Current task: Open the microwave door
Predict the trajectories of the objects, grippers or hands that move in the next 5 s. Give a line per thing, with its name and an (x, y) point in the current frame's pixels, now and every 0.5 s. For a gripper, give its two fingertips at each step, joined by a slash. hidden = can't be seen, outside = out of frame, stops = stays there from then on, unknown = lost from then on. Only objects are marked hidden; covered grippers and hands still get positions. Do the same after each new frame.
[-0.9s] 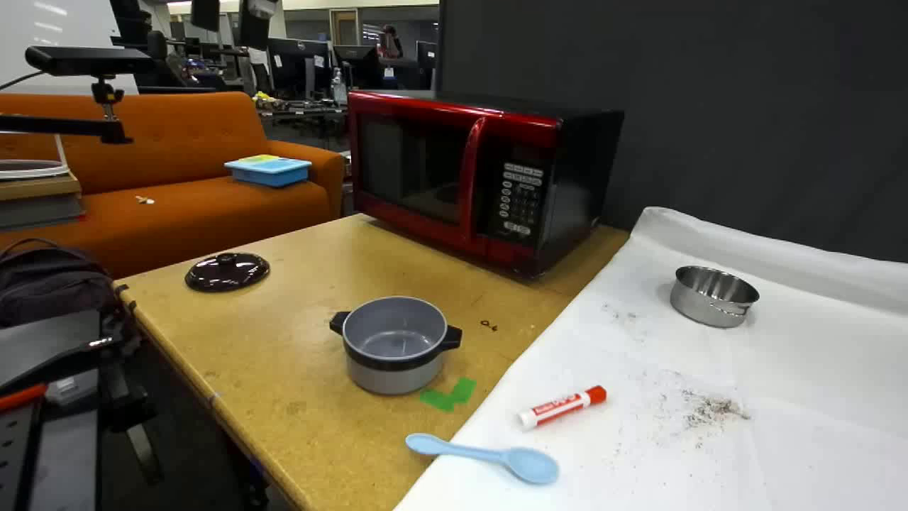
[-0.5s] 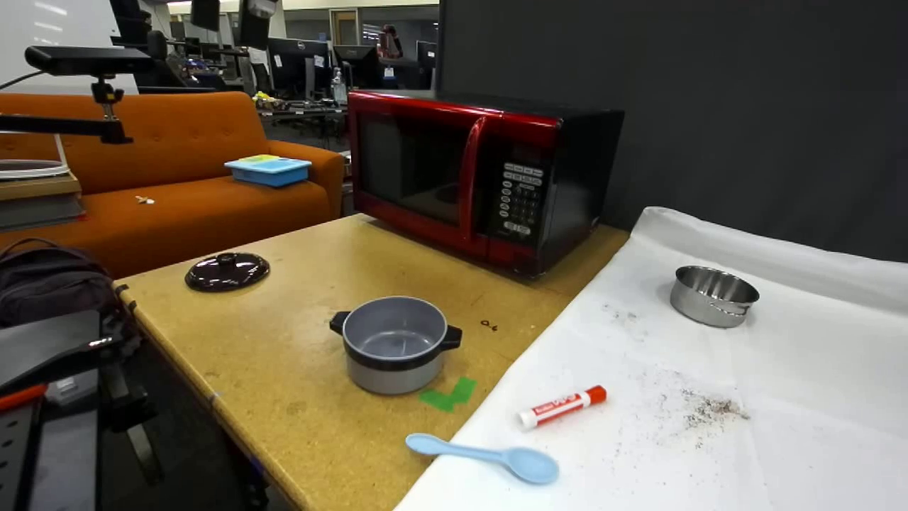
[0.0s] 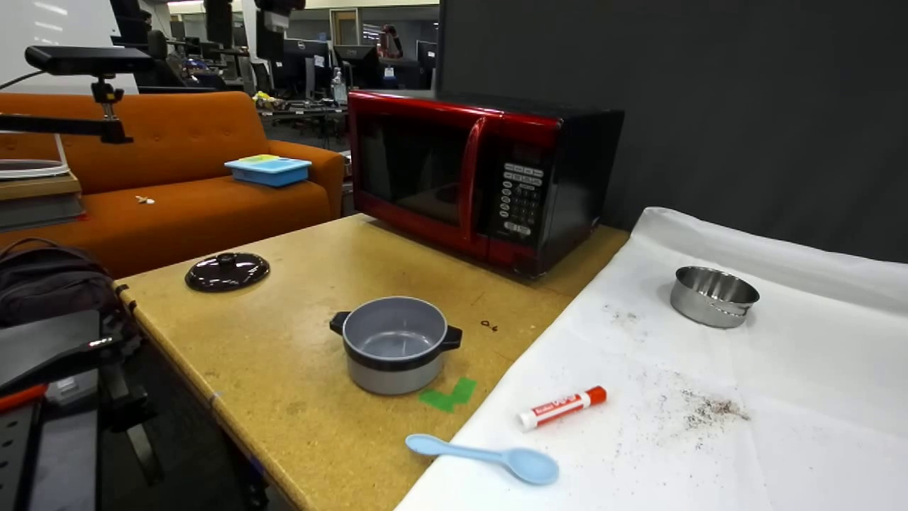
black robot gripper: (220, 41)/(270, 57) (278, 64)/(325, 77) (337, 87)/(380, 98) (374, 99)/(419, 109) (397, 103)/(447, 112) (413, 118)/(469, 128) (435, 132)/(489, 143) (455, 144)/(490, 152) (461, 145)/(484, 150) (447, 148)/(467, 153) (421, 146)/(443, 149)

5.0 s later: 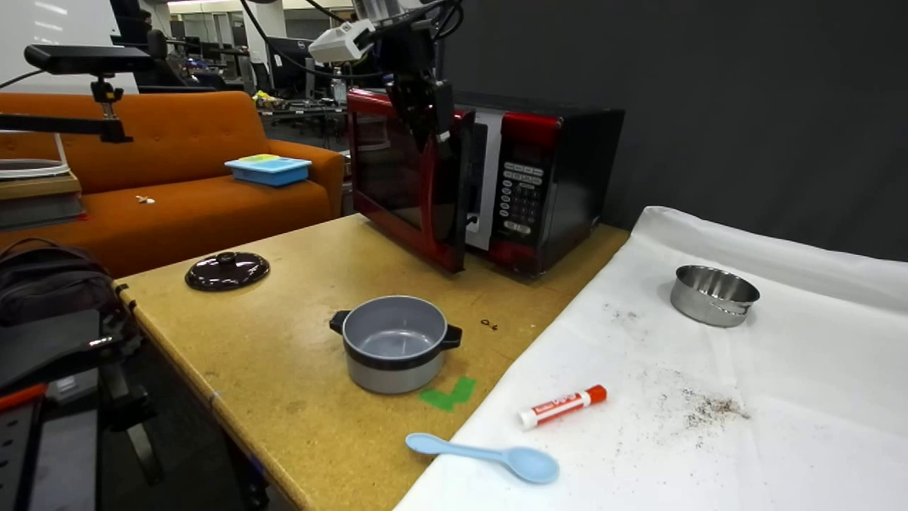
red microwave door: (407, 176) (407, 176) (407, 176) (407, 176) (407, 176) (407, 176) (407, 176) (381, 181) (327, 176) (271, 171) (252, 168)
dark glossy pot lid: (227, 271) (227, 271) (227, 271) (227, 271) (227, 271) (227, 271) (227, 271) (227, 271) (213, 266) (198, 260) (189, 256)
black robot gripper: (421, 146)/(443, 149) (412, 91)/(443, 93) (403, 36)/(444, 37) (426, 35)/(468, 38) (459, 75)/(491, 77) (486, 107)/(494, 108) (468, 143)/(474, 143) (422, 151)/(427, 151) (369, 148)/(375, 148) (316, 143)/(321, 143) (330, 120)/(336, 120)

